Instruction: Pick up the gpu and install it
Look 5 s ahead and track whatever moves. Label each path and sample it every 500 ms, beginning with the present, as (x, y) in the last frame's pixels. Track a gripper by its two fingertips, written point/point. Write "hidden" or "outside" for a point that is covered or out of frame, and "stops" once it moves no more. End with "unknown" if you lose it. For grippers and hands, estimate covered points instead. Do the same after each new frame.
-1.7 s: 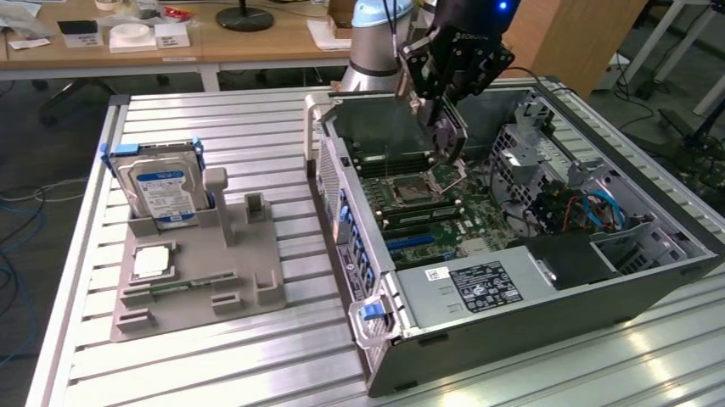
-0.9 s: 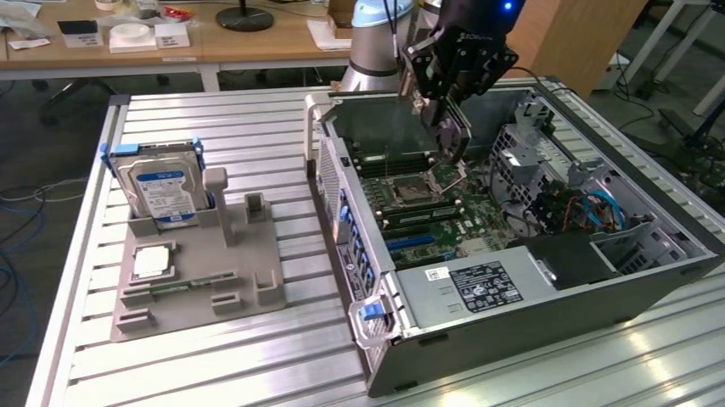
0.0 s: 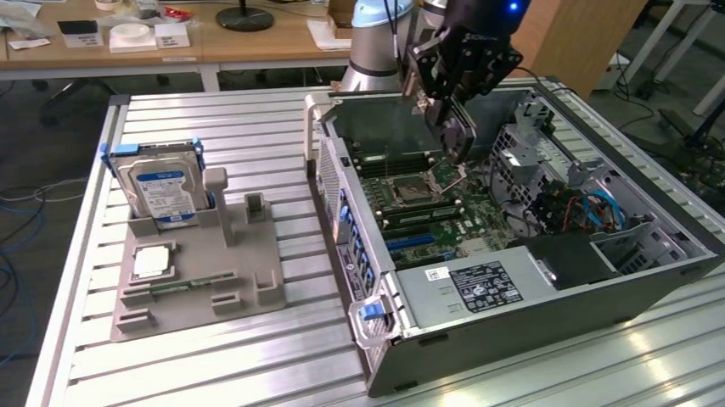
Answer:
graphics card: (443, 111) (446, 111) (448, 111) (451, 112) (454, 112) (459, 112) (464, 111) (467, 110) stops
gripper: (446, 123)/(434, 124) (449, 123)/(436, 124) (451, 123)/(438, 124) (453, 123)/(440, 124) (456, 123)/(443, 124) (461, 122)/(449, 123) (469, 122)/(456, 123) (476, 122)/(464, 123) stops

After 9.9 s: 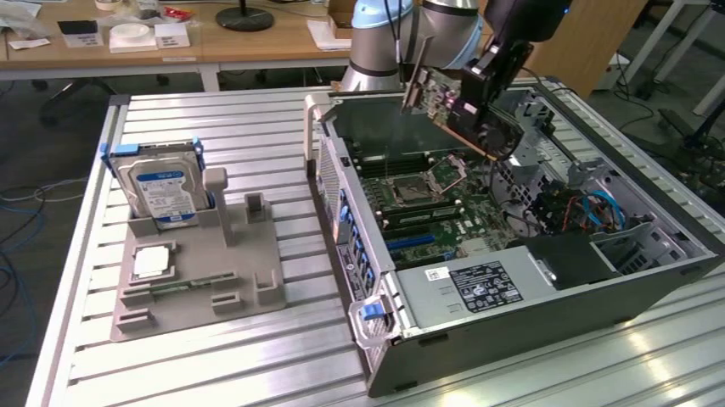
graphics card: (462, 111) (461, 113) (460, 114) (458, 116) (457, 117) (457, 120) (456, 121) stops
gripper: (472, 124)/(465, 129) (471, 125)/(465, 130) (470, 126)/(466, 132) (470, 127)/(466, 134) (468, 128)/(466, 136) (468, 130)/(467, 138) (467, 131)/(467, 139) stops

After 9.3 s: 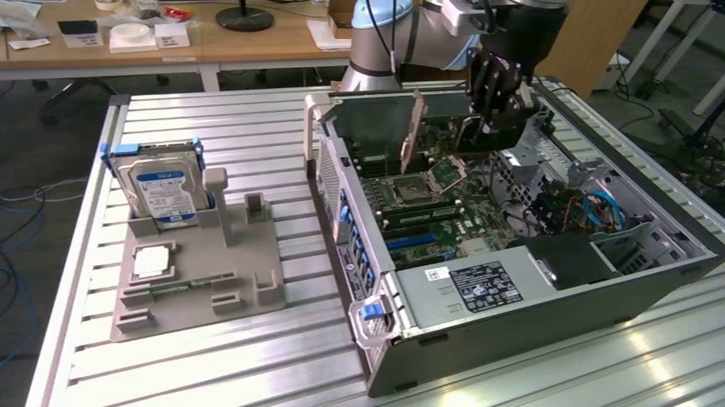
graphics card: (463, 135) (460, 140) (456, 146) (451, 153) (448, 159) (444, 165) (441, 171) (438, 176) (435, 181) (432, 184) (432, 187)
gripper: (472, 136)/(477, 145) (468, 141)/(474, 150) (466, 149)/(472, 158) (461, 155)/(467, 164) (457, 159)/(462, 168) (456, 165)/(461, 174) (450, 171)/(455, 180) (445, 175)/(450, 185) (443, 180)/(448, 190) (440, 185)/(445, 194) (440, 186)/(445, 195)

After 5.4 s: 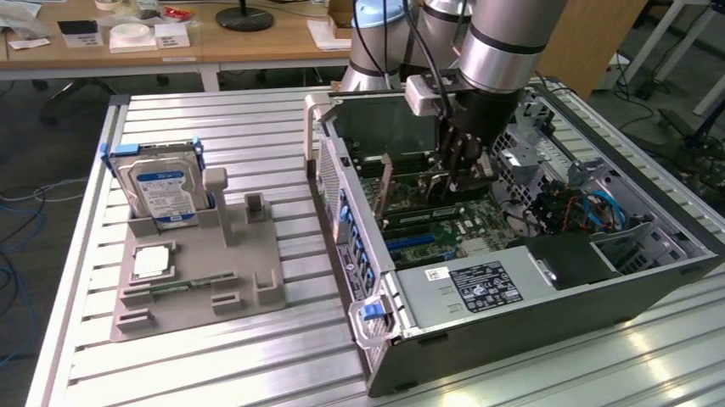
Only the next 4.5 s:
graphics card: (432, 190) (429, 193) (428, 199) (427, 204) (424, 208) (421, 213) (419, 216) (417, 220) stops
gripper: (441, 190)/(446, 199) (438, 193)/(442, 203) (438, 198)/(443, 208) (437, 203)/(441, 213) (434, 207)/(439, 217) (430, 212)/(434, 221) (427, 216)/(431, 226) (424, 220)/(429, 230) stops

